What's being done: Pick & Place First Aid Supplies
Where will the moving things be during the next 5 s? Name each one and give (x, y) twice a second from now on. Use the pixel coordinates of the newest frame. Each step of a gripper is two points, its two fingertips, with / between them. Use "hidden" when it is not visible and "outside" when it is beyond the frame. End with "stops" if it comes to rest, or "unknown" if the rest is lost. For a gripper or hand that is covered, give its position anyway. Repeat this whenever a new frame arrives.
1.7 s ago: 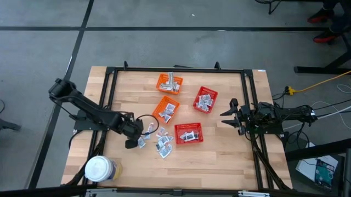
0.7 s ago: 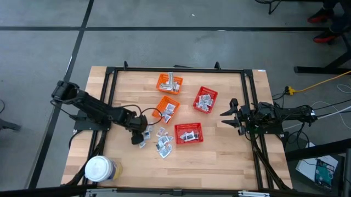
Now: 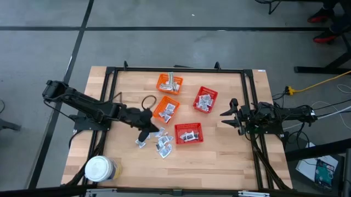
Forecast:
pale blue sachet: (161, 130) hidden (118, 141) (122, 141) (139, 130) (157, 118) (166, 112) (164, 113) stops
robot's left gripper: (159, 131)/(159, 131) (156, 127)/(156, 127) (116, 137)/(116, 137) (121, 137)/(121, 137) (159, 125)/(158, 125) (173, 118)/(173, 118) (167, 106)/(167, 107) (166, 102)/(167, 105) (161, 114)/(161, 119) (149, 129)/(151, 131) (145, 133)/(147, 134)

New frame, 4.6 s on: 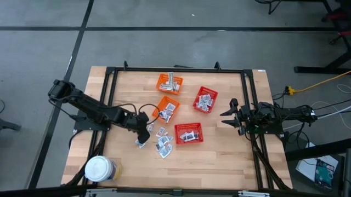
robot's left gripper: (146, 129)/(148, 132) (145, 133)/(147, 135) (146, 136)/(148, 138) (145, 135)/(145, 135) (149, 137)/(149, 137) (157, 125)/(157, 126) (164, 112)/(164, 112) (164, 105)/(164, 105) (166, 111)/(166, 111) (168, 110)/(169, 113) (163, 118)/(164, 121)

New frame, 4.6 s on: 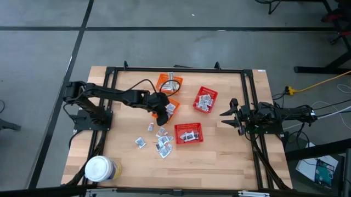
square blue and white sachet: (140, 142) hidden hidden hidden hidden hidden hidden hidden (148, 154) (159, 151) (171, 145)
robot's left gripper: (167, 110)/(168, 114) (161, 122)/(162, 125) (151, 141)/(150, 145) (147, 146)/(145, 149) (144, 143)/(143, 146) (144, 143)/(142, 145) (146, 143)/(144, 145) (144, 151)/(144, 151) (150, 158)/(150, 158) (160, 150)/(160, 150) (173, 145)/(173, 145)

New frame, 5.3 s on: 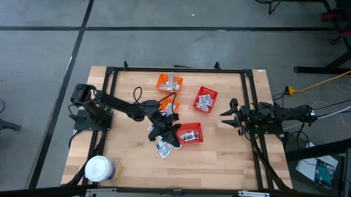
square blue and white sachet: (178, 146) (194, 140) (194, 131) (197, 130) (194, 133) stops
robot's left gripper: (179, 146)/(179, 146) (196, 139)/(196, 139) (196, 128)/(196, 128) (194, 124)/(194, 125) (190, 126)/(190, 129) (173, 126)/(173, 129) (157, 129)/(158, 132) (152, 130)/(152, 133) stops

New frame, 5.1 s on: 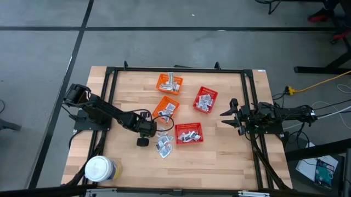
narrow white packet with red mark: hidden hidden (162, 137) (176, 133) (190, 121) (205, 110) (208, 102) (207, 100) stops
robot's left gripper: (151, 129)/(151, 131) (151, 132)/(151, 133) (162, 140)/(162, 140) (174, 134)/(174, 134) (188, 123)/(188, 123) (205, 111)/(205, 111) (206, 103)/(206, 103) (205, 99)/(206, 101) (201, 105)/(201, 108) (184, 120)/(184, 123) (166, 136)/(166, 139)

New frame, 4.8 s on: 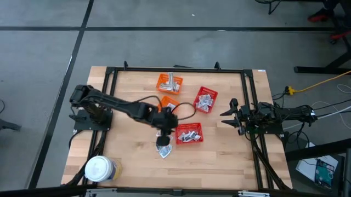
white and gray sachet: (159, 146) (159, 146) (159, 146) (159, 146) (159, 146) (166, 144) (174, 141) (185, 129) (188, 126) (187, 130) (187, 131)
robot's left gripper: (174, 129)/(174, 132) (159, 142)/(158, 145) (158, 142)/(158, 144) (158, 143)/(158, 146) (156, 147)/(156, 147) (161, 152)/(161, 152) (171, 146)/(171, 146) (186, 125)/(186, 125) (187, 123)/(187, 123) (186, 129)/(186, 129) (182, 128)/(182, 131)

